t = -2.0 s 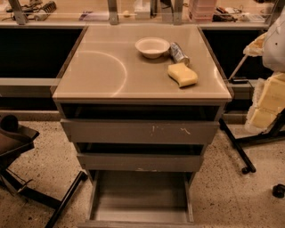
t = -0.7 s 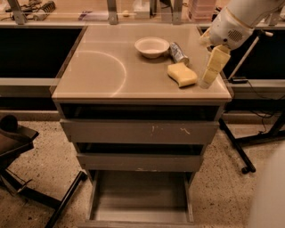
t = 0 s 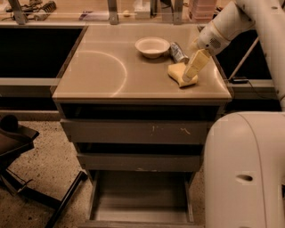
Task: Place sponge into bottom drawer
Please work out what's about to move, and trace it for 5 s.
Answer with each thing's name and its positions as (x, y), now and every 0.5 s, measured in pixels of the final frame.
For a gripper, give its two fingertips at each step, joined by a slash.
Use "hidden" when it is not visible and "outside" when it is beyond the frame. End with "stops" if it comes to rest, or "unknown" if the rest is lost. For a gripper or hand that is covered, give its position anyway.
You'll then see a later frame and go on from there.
yellow sponge: (183, 75) (183, 75) (183, 75) (183, 75) (183, 75) (183, 74) (183, 72) (190, 72) (209, 73) (250, 69) (276, 63)
robot gripper: (185, 80)/(189, 48) (185, 85)/(188, 56) (184, 90)/(187, 64) (181, 91)/(185, 63) (176, 88)/(184, 61) (176, 87)/(183, 63) (178, 83)/(182, 65) (186, 81)/(189, 66) (206, 81)/(208, 67) (246, 79)/(249, 64) (273, 75)/(276, 58)

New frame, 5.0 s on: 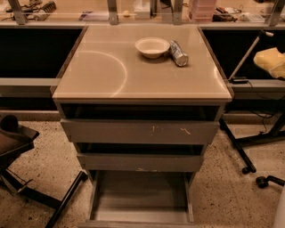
yellow sponge: (276, 63) (274, 70) (283, 80) (283, 79) hidden hidden hidden hidden (283, 114) (270, 134) (234, 161)
robot gripper: (273, 75)/(276, 58) (268, 77)/(271, 61) outside outside outside outside outside outside outside (258, 150)/(273, 124) (222, 174)/(240, 150)

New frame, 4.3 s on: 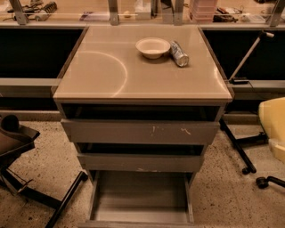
yellow sponge: (281, 125) (246, 152) (210, 179) (188, 198) (189, 198) (174, 196) (142, 189) (145, 189) (151, 189) (158, 192) (160, 195)
robot gripper: (270, 142)/(283, 115) (234, 166)/(251, 141) (199, 190)/(217, 167) (176, 206)/(196, 185) (176, 205)/(197, 187) (164, 204)/(182, 185) (135, 200)/(148, 179) (138, 199)/(151, 179) (144, 198)/(156, 180) (153, 201)/(163, 185) (155, 204)/(165, 188)

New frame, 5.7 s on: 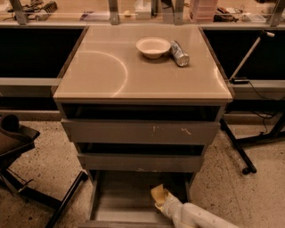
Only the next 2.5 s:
robot gripper: (156, 204)/(165, 189) (158, 201)/(166, 187) (157, 201)/(166, 187) (156, 206)/(168, 186) (154, 210)/(171, 184) (153, 213)/(172, 183)

